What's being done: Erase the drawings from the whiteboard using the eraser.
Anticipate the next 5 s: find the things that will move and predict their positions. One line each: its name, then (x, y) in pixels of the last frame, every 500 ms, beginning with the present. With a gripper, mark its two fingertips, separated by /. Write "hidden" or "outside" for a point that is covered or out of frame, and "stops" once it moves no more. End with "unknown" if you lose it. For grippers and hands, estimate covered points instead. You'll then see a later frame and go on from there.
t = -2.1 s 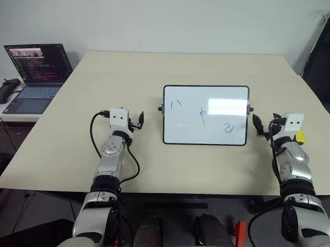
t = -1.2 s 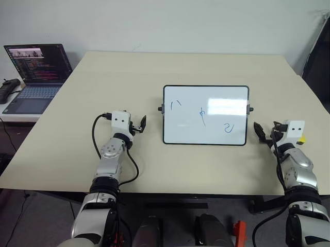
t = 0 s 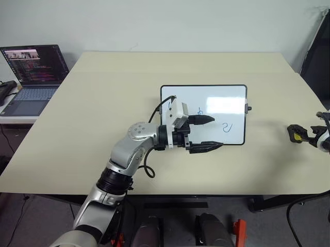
yellow and black eraser: (296, 134) (296, 134) (296, 134) (297, 129) (298, 117) (235, 98) (179, 94) (174, 99) (173, 109) (193, 96) (223, 95)
left gripper: (215, 119)/(224, 144) (208, 125)/(217, 149) (204, 126)/(213, 150) (200, 123)/(209, 146) (191, 118)/(201, 140) (158, 118)/(171, 137) (136, 123)/(152, 138) (138, 123)/(154, 139) (140, 120)/(155, 137) (145, 116)/(159, 134) (152, 110)/(164, 131)
right gripper: (288, 128)/(295, 125) (288, 132)/(296, 128) (290, 133)/(296, 129) (291, 129)/(296, 125) (294, 118)/(299, 114) (233, 100)/(238, 94) (177, 98)/(183, 90) (172, 102)/(179, 95) (172, 113)/(178, 105) (189, 99)/(196, 91) (219, 98)/(227, 90)

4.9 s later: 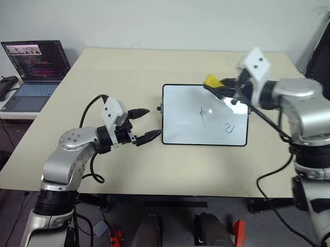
yellow and black eraser: (214, 86) (244, 112) (252, 111) (257, 111) (258, 108) (235, 100) (201, 97) (199, 106) (198, 123) (226, 126) (270, 120)
left gripper: (150, 111)/(162, 131) (154, 109)/(166, 130) (153, 109)/(164, 130) (153, 106)/(163, 128) (153, 102)/(163, 126) (153, 104)/(162, 128) (154, 106)/(163, 130) (154, 106)/(163, 130) (154, 106)/(163, 130) (153, 106)/(161, 130) (150, 106)/(158, 129)
right gripper: (210, 90)/(219, 81) (241, 116)/(248, 107) (249, 115)/(255, 107) (253, 114)/(260, 106) (254, 112)/(261, 103) (232, 104)/(238, 96) (199, 100)/(205, 93) (198, 109)/(204, 101) (196, 127)/(202, 119) (223, 130)/(230, 122) (267, 123)/(274, 115)

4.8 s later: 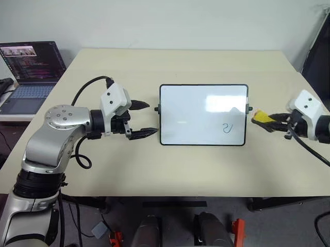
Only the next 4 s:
yellow and black eraser: (263, 120) (279, 119) (258, 104) (237, 102) (231, 117) (226, 131) (270, 110) (300, 132) (302, 142)
left gripper: (150, 106)/(159, 130) (149, 105)/(158, 129) (149, 105)/(158, 129) (147, 113)/(156, 136) (148, 113)/(156, 136) (148, 112)/(157, 136) (164, 113)/(173, 137) (194, 124)/(200, 150) (195, 129)/(201, 154)
right gripper: (261, 123)/(268, 116) (276, 123)/(283, 115) (255, 108)/(262, 100) (234, 106)/(240, 98) (228, 120)/(234, 112) (223, 135)/(229, 127) (268, 113)/(274, 108) (297, 132)/(301, 129) (292, 141)/(300, 137)

